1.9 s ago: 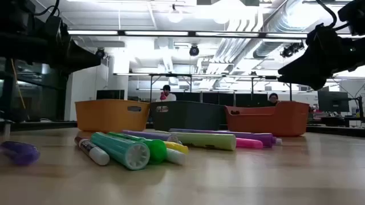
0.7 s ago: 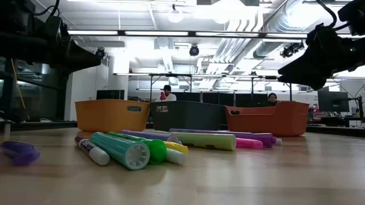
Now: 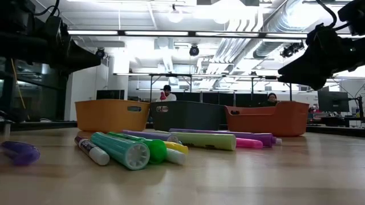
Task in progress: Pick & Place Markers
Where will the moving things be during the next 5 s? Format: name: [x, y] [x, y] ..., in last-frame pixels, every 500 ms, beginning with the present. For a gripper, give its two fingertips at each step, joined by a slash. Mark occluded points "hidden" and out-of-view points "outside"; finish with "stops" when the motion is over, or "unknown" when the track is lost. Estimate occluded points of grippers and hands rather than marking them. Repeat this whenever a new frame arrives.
robot's right gripper: [278, 73]/[278, 80] [278, 73]/[278, 80] [278, 73]/[278, 80] [278, 73]/[278, 80] [278, 73]/[278, 80] [278, 73]/[278, 80] [278, 73]/[277, 79] [276, 58]/[276, 66] [257, 46]/[259, 54] [246, 52]/[246, 60] [240, 77]/[241, 81]

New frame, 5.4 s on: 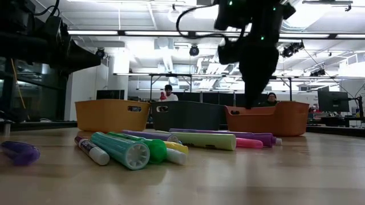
robot's right gripper: [246, 110]/[247, 111] [235, 123]/[240, 123] [231, 125]/[237, 126] [232, 133]/[238, 132] [232, 137]/[237, 135] [233, 142]/[238, 139] [236, 144]/[239, 142] [239, 143]/[239, 143] [239, 143]/[240, 143] [241, 144]/[241, 143] [241, 139]/[241, 139]

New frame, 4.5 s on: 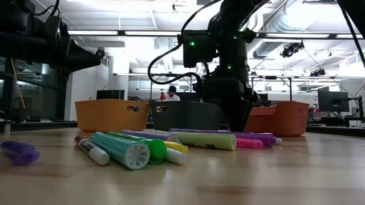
green-capped white marker: hidden hidden [242, 100] [256, 73] [269, 89] [271, 104] hidden hidden hidden hidden hidden
robot's right gripper: [241, 144]/[241, 143] [241, 139]/[241, 139] [243, 99]/[244, 99] [259, 70]/[259, 70] [274, 92]/[275, 92] [277, 109]/[278, 109] [271, 106]/[276, 106] [250, 83]/[256, 87] [247, 91]/[249, 93] [230, 111]/[235, 114] [228, 130]/[235, 131]

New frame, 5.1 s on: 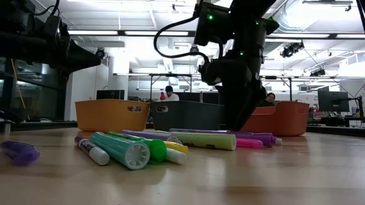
red-capped white marker: hidden hidden hidden hidden hidden hidden hidden hidden hidden [240, 119] [251, 97]
robot's right gripper: [228, 130]/[235, 131] [227, 131]/[234, 131] [230, 140]/[236, 139] [235, 140]/[242, 139] [238, 148]/[246, 147] [243, 148]/[247, 147] [247, 148]/[247, 147] [247, 147]/[248, 147] [245, 141]/[246, 140] [239, 115]/[239, 115] [247, 77]/[247, 77]

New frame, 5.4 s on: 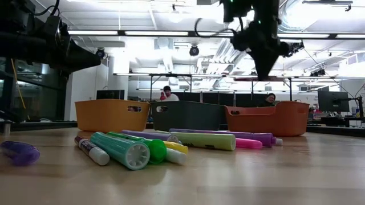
red-capped white marker: [259, 80] [266, 103] [270, 112] hidden hidden hidden hidden hidden hidden hidden hidden
robot's right gripper: [263, 82]/[264, 82] [268, 106]/[269, 106] [274, 115]/[276, 115] [271, 115]/[275, 114] [254, 98]/[258, 98] [253, 85]/[256, 88] [255, 83]/[258, 89] [252, 109]/[256, 114] [244, 127]/[248, 127] [242, 142]/[247, 141] [244, 150]/[249, 148]

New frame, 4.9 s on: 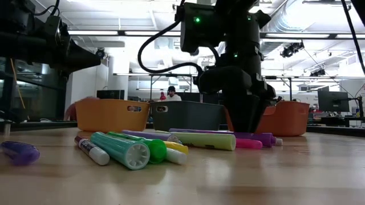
black-capped white marker: [245, 141] [246, 141] [246, 141] [246, 136] [245, 114] [239, 71] [250, 88] [257, 97] hidden hidden hidden
robot's right gripper: [243, 150]/[249, 148] [251, 156]/[253, 156] [255, 156]/[256, 155] [252, 150]/[253, 149] [247, 114]/[248, 114] [241, 72]/[242, 72] [248, 80]/[248, 79] [264, 110]/[264, 110] [270, 122]/[272, 121] [267, 110]/[269, 109] [253, 85]/[256, 88]

